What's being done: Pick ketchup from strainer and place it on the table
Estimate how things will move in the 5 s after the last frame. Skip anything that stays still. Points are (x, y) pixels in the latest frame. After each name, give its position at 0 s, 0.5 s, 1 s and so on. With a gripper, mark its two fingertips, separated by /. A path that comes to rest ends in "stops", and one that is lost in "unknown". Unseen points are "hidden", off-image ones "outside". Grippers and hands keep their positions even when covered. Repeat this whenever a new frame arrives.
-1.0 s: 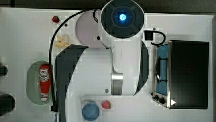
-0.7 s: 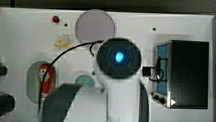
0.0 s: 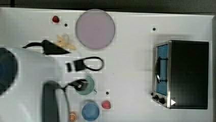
red ketchup bottle: hidden (46, 81) (46, 81) (46, 81) (46, 81) (46, 81) hidden (47, 79) (47, 71) (62, 61) hidden
gripper: (81, 81)/(60, 70) (50, 81)/(30, 76) (33, 84)/(13, 83) (44, 84)/(27, 84) (49, 86)/(33, 85) (52, 81)/(38, 81) (48, 79)/(38, 79) (46, 82)/(36, 81) (41, 73)/(28, 70) (77, 59)/(64, 56) (127, 56)/(115, 51)

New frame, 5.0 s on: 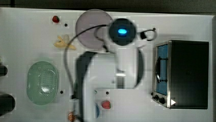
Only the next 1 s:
gripper: (124, 56)/(112, 51) (138, 67)/(127, 62) (126, 73)/(117, 69)

